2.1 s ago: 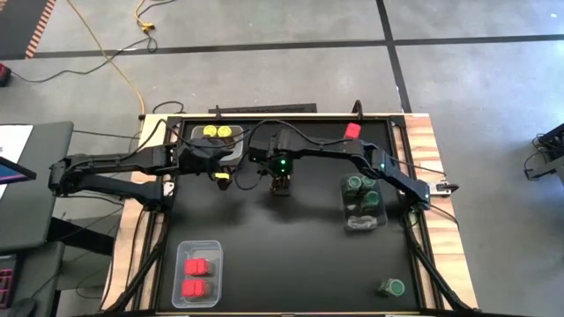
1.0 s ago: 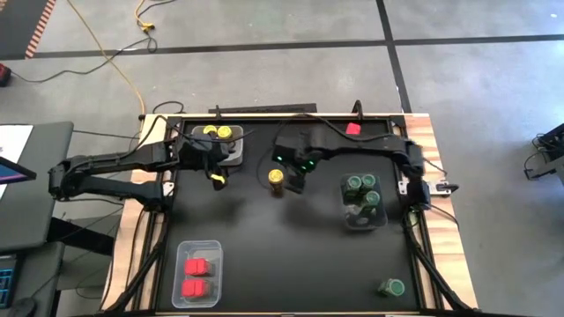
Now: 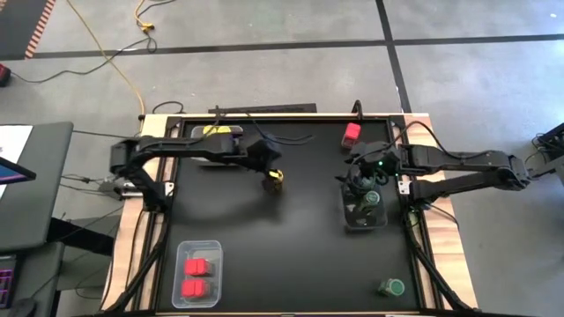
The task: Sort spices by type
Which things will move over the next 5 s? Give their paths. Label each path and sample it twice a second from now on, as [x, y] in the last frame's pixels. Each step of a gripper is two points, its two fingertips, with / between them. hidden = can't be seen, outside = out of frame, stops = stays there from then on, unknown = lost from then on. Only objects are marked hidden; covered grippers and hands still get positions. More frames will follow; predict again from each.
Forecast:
yellow-capped spice jar: [277, 182] [277, 182] [277, 182] [276, 182] [273, 181] [270, 180] [264, 175] [244, 159] [225, 143] stops
robot's left gripper: [275, 162]/[280, 176] [278, 166]/[286, 179] [272, 166]/[283, 176] [270, 175]/[281, 185] [267, 176]/[277, 187] [270, 177]/[278, 185] [261, 164]/[268, 174] [231, 135]/[234, 147] [226, 138]/[228, 150] stops

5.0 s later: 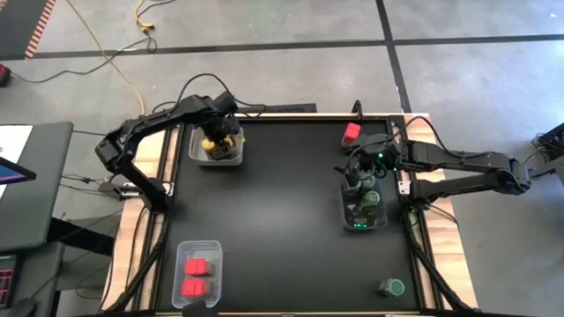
robot's left gripper: [225, 140]/[227, 151] [227, 139]/[229, 151] [226, 140]/[229, 151] [225, 140]/[229, 151] [225, 140]/[229, 151] [225, 139]/[229, 152] [221, 136]/[226, 149] [220, 136]/[225, 148] [214, 123]/[220, 138] [232, 137]/[236, 151] [240, 153]/[245, 169]
robot's right gripper: [333, 168]/[344, 154] [333, 168]/[344, 154] [333, 168]/[344, 154] [333, 168]/[344, 154] [333, 168]/[344, 154] [333, 168]/[344, 154] [333, 168]/[344, 154] [333, 168]/[344, 154] [333, 168]/[344, 154] [328, 163]/[338, 150] [329, 154]/[340, 140]

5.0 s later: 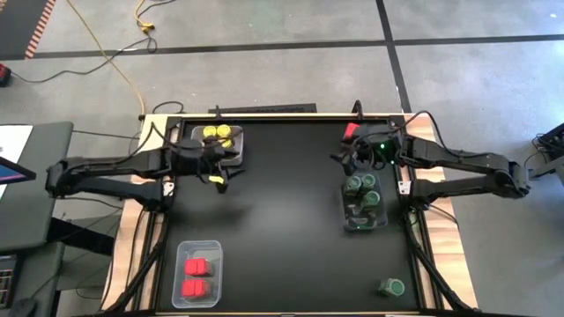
robot's left gripper: [240, 153]/[245, 169] [246, 158]/[251, 173] [248, 170]/[248, 186] [247, 189]/[245, 207] [249, 190]/[249, 207] [249, 177]/[253, 192] [244, 158]/[251, 170] [239, 138]/[247, 152] [232, 133]/[240, 146] stops
robot's right gripper: [329, 154]/[340, 140] [334, 154]/[345, 136] [349, 191]/[360, 171] [358, 226]/[373, 208] [368, 239]/[380, 217] [368, 190]/[385, 181] [354, 146]/[372, 144] [341, 124]/[361, 124] [344, 129]/[363, 132] [338, 131]/[356, 133] [341, 132]/[352, 133]

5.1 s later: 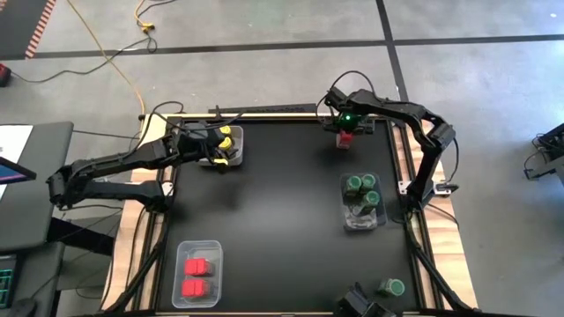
red-capped spice jar: [345, 137] [325, 155] [307, 184] hidden hidden hidden hidden hidden hidden [260, 223] [260, 223]
robot's left gripper: [230, 135]/[238, 149] [232, 144]/[240, 157] [234, 167]/[242, 181] [234, 179]/[241, 194] [227, 181]/[233, 197] [221, 181]/[227, 197] [219, 180]/[225, 196] [219, 180]/[225, 196] [219, 180]/[225, 196] [229, 189]/[236, 203] [246, 200]/[260, 209]
robot's right gripper: [338, 133]/[350, 135] [316, 153]/[328, 149] [294, 194]/[303, 184] [288, 208]/[300, 202] [270, 212]/[284, 210] [258, 217]/[273, 220] [252, 217]/[267, 220] [249, 217]/[268, 220] [268, 220]/[288, 219] [306, 204]/[326, 196] [338, 181]/[355, 171]

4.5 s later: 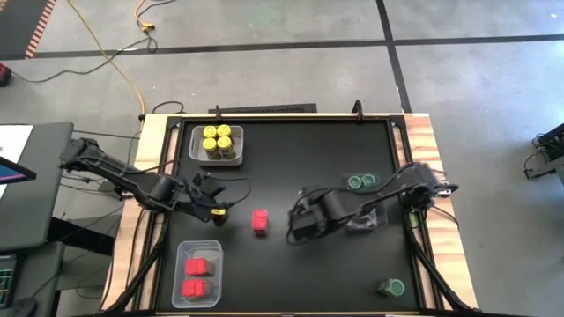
robot's left gripper: [229, 189]/[236, 203] [246, 200]/[260, 209] [251, 208]/[267, 215] [251, 202]/[267, 208] [250, 201]/[269, 208] [249, 209]/[268, 215] [249, 219]/[268, 225] [250, 219]/[269, 225] [253, 218]/[264, 223] [255, 203]/[265, 211] [250, 194]/[254, 208]
robot's right gripper: [306, 204]/[326, 196] [338, 181]/[355, 171] [342, 180]/[356, 168] [342, 177]/[357, 165] [342, 179]/[356, 167] [343, 180]/[356, 167] [343, 180]/[357, 167] [344, 181]/[357, 167] [344, 181]/[357, 167] [344, 181]/[357, 167] [337, 179]/[351, 167]

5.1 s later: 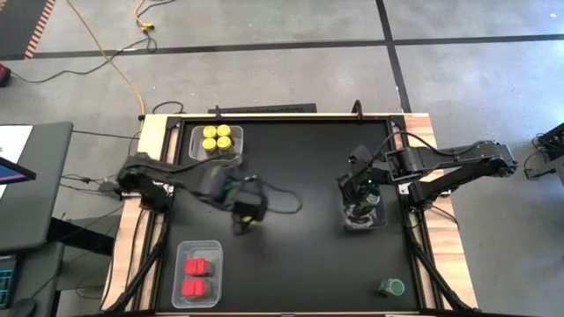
red-capped spice jar: hidden [210, 219] [201, 247] [202, 255] stops
robot's left gripper: [242, 194]/[245, 208] [198, 207]/[199, 221] [187, 232]/[185, 247] [192, 238]/[190, 253] [192, 237]/[189, 253] [193, 240]/[190, 255] [196, 241]/[193, 256] stops

